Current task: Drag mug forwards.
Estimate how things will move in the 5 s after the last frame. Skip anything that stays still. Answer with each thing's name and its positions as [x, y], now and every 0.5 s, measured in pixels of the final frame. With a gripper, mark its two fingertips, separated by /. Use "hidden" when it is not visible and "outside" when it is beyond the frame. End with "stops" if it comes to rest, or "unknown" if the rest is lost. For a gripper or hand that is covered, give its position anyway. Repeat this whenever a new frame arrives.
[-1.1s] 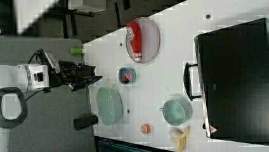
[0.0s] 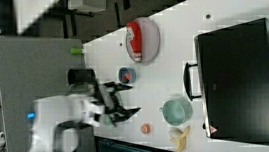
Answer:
green mug: [177, 112] [177, 112] [177, 112] [175, 106] [174, 99] [172, 92] [172, 78] [172, 62] [171, 48] [169, 41] [168, 40]
black robot gripper: [133, 87]/[141, 108] [166, 93]/[166, 112] [174, 91]/[174, 109] [176, 87]/[175, 101] [177, 82]/[175, 92] [177, 77]/[175, 83] [176, 63]/[175, 67] [175, 47]/[174, 52] [169, 34]/[171, 39] [168, 25]/[170, 32] [158, 23]/[161, 36]

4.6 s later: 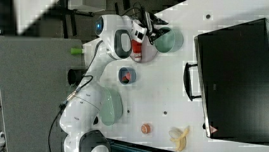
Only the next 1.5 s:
black robot gripper: [169, 23]/[170, 30] [154, 23]/[157, 39] [130, 33]/[135, 54] [106, 46]/[113, 68]

